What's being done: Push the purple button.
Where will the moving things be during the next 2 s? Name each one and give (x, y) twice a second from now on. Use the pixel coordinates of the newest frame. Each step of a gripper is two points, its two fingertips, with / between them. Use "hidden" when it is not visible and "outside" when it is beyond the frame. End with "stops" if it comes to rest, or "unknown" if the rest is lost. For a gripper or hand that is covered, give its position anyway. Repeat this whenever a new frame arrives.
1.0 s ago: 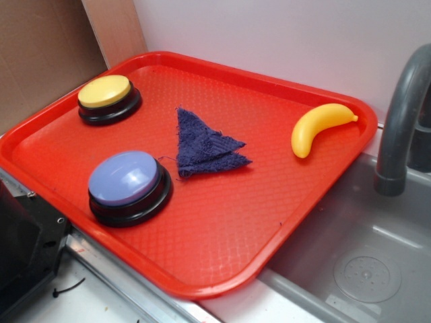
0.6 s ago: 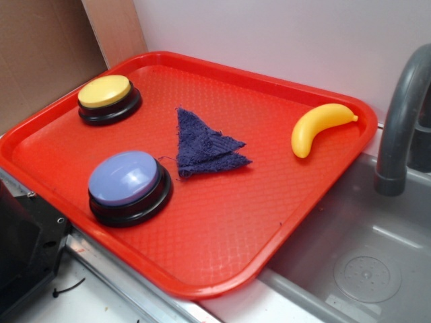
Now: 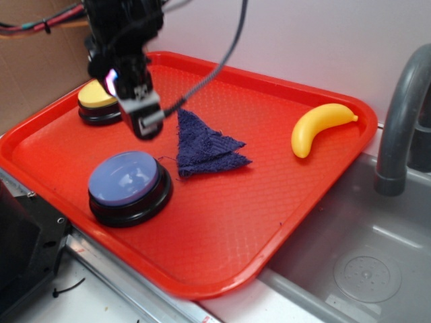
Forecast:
robot's right gripper: (127, 98)/(149, 130) (141, 148)/(156, 186) (143, 156)/(158, 194) (128, 125)/(142, 163) (132, 105)/(148, 141)

